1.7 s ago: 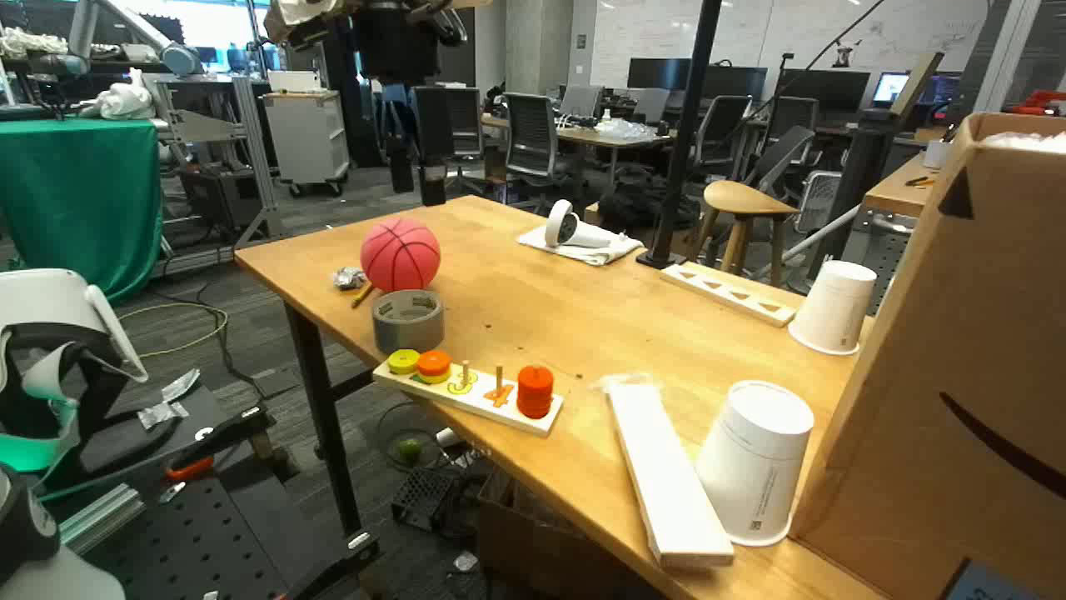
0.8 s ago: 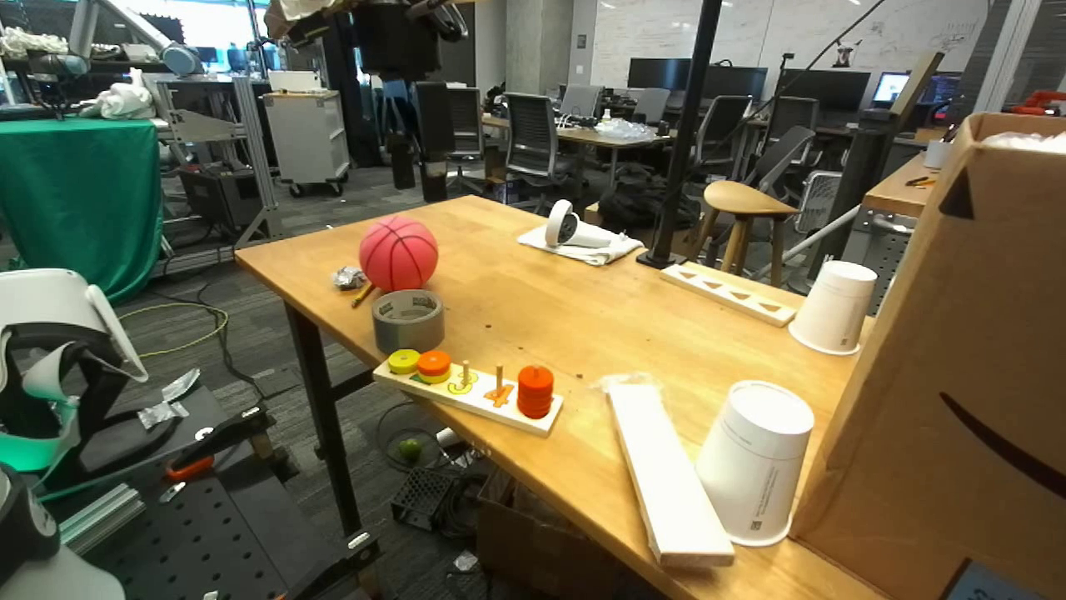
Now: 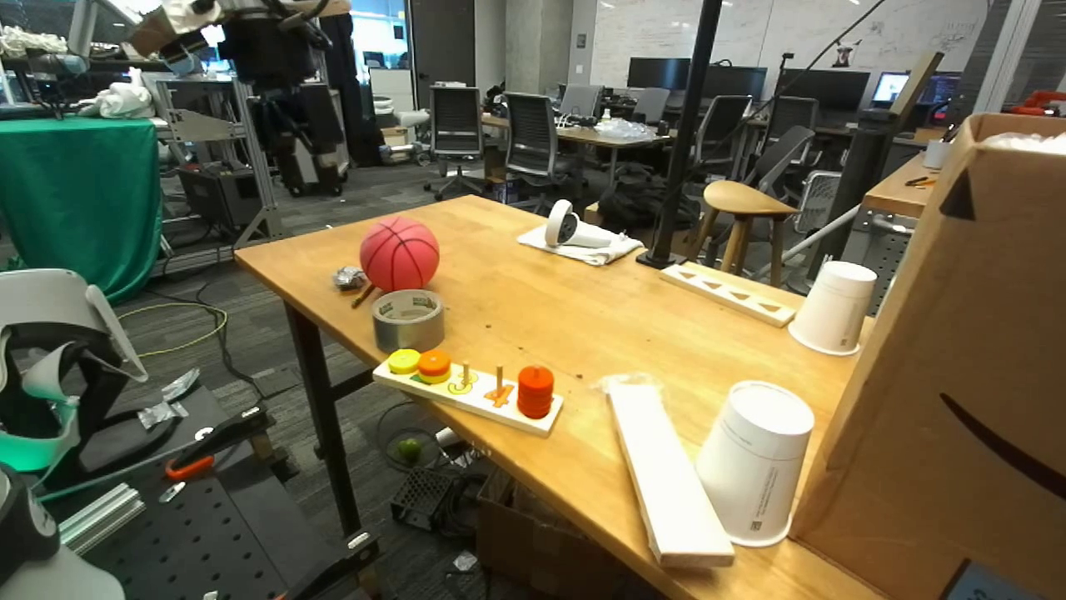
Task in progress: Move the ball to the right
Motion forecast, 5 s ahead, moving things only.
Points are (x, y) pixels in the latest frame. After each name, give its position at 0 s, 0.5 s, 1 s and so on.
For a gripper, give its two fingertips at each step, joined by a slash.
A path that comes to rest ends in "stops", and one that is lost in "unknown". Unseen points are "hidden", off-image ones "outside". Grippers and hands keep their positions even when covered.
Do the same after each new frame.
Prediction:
pink mini basketball: (400, 257) (400, 257) (400, 257) (400, 257) (400, 257) (400, 257) (400, 257) (458, 262) (516, 269) (581, 295) (676, 337)
gripper: (335, 188)/(300, 187) (292, 194)/(240, 197) (326, 207)/(262, 216) (314, 214)/(246, 229) (281, 213)/(220, 235) (312, 211)/(274, 234) (374, 233)/(346, 253) (492, 206)/(469, 233) (528, 157)/(493, 200) (459, 174)/(413, 220) (461, 205)/(407, 249)

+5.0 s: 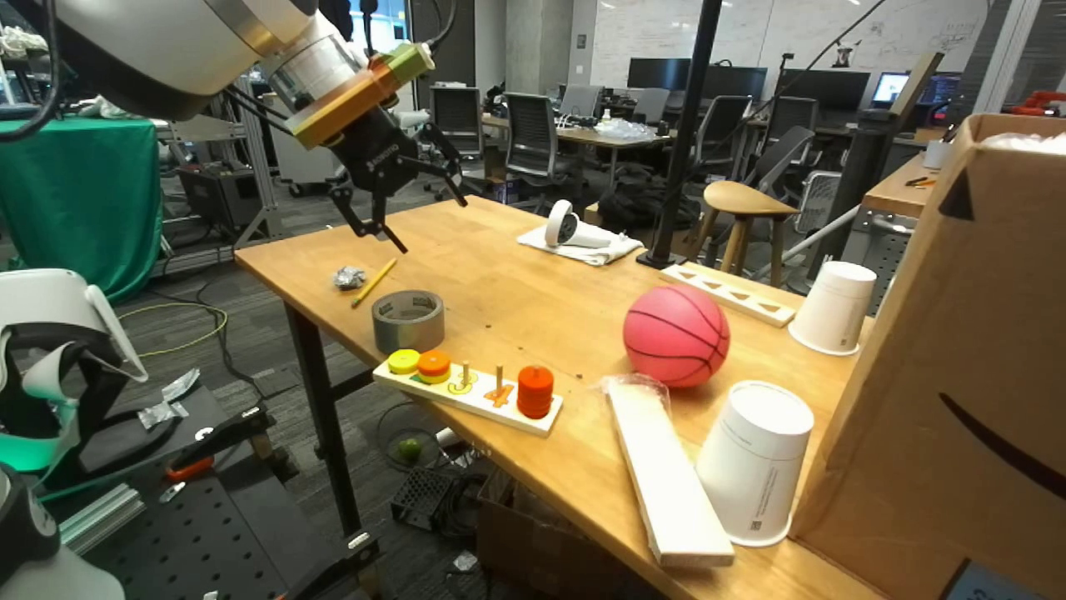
pink mini basketball: (676, 337) (701, 363) (701, 363) (699, 360) (694, 354) (673, 342) (662, 335) (686, 342) (703, 349) (708, 343) (686, 332)
gripper: (461, 205)/(407, 249) (464, 229)/(408, 269) (477, 257)/(413, 287) (521, 270)/(455, 292) (578, 288)/(509, 308) (609, 289)/(541, 313) (633, 305)/(567, 331) (681, 307)/(619, 346) (716, 326)/(659, 376) (716, 315)/(663, 367) (669, 288)/(629, 343)

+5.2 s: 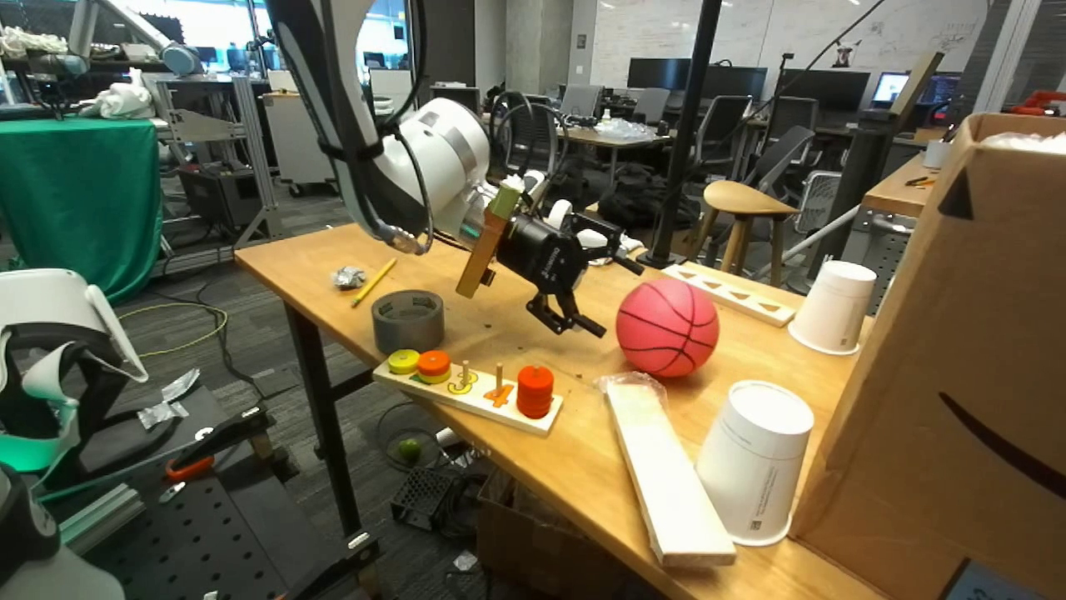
pink mini basketball: (668, 328) (632, 306) (611, 290) (610, 289) (620, 298) (632, 309) (621, 313) (635, 319) (661, 323) (717, 332) (751, 329)
gripper: (639, 272)/(605, 330) (585, 250)/(548, 302) (519, 222)/(475, 263) (497, 234)/(451, 269) (505, 254)/(462, 285) (567, 236)/(521, 265) (581, 281)/(529, 305) (599, 293)/(545, 320) (638, 281)/(597, 329) (707, 226)/(679, 297) (685, 196)/(659, 271)

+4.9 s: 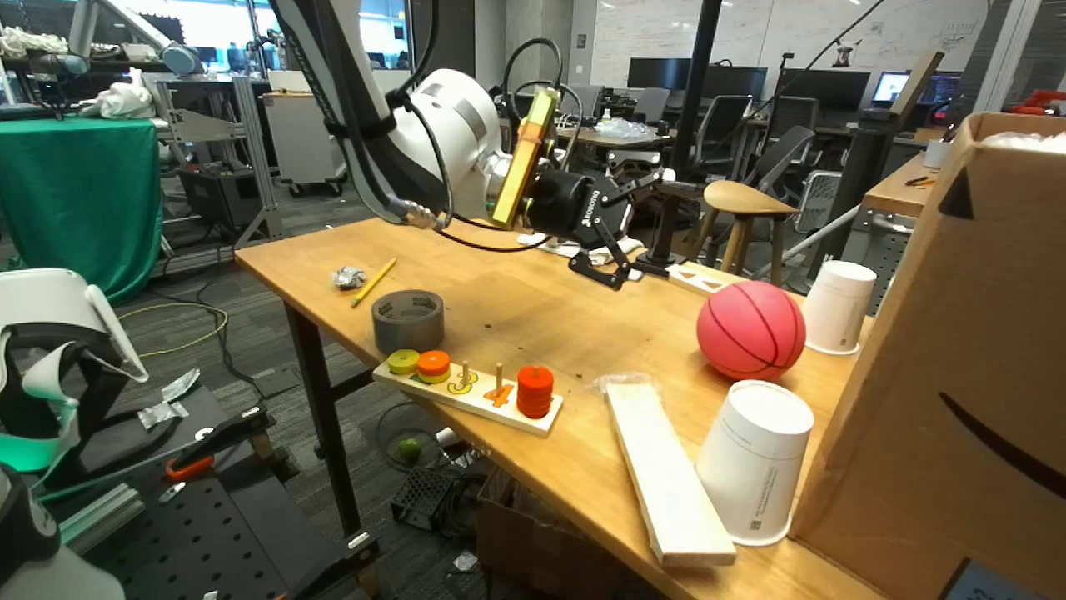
pink mini basketball: (751, 332) (752, 313) (750, 296) (728, 289) (705, 282) (707, 282) (717, 283) (726, 285) stops
gripper: (695, 194)/(670, 270) (608, 204)/(573, 266) (565, 200)/(524, 248) (553, 220)/(507, 259) (561, 216)/(512, 252) (571, 216)/(523, 250) (602, 206)/(556, 239) (625, 219)/(579, 250) (655, 235)/(608, 264) (654, 241)/(608, 270) (647, 248)/(602, 276)

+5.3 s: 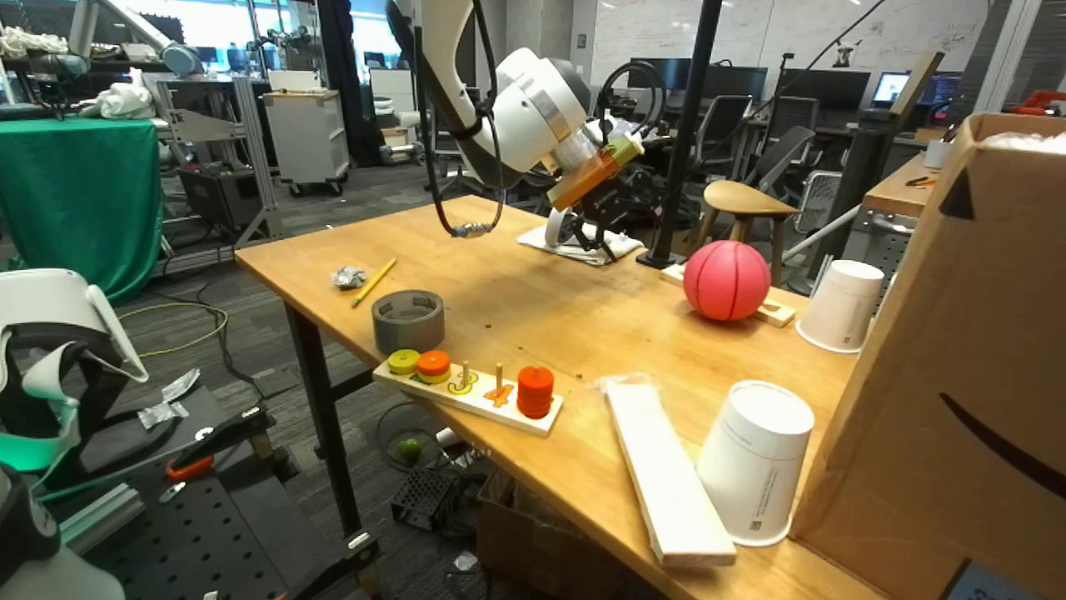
pink mini basketball: (726, 280) (747, 288) (767, 296) (778, 301) (767, 299) (727, 284) (700, 274) (711, 278) (739, 288) stops
gripper: (660, 229)/(617, 260) (711, 205)/(666, 239) (734, 244)/(685, 274) (867, 153)/(802, 201) (893, 104)/(827, 163) (765, 168)/(713, 206) (698, 213)/(649, 239) (631, 228)/(588, 251) (651, 224)/(611, 250) (689, 236)/(645, 259) (737, 264)/(690, 288)

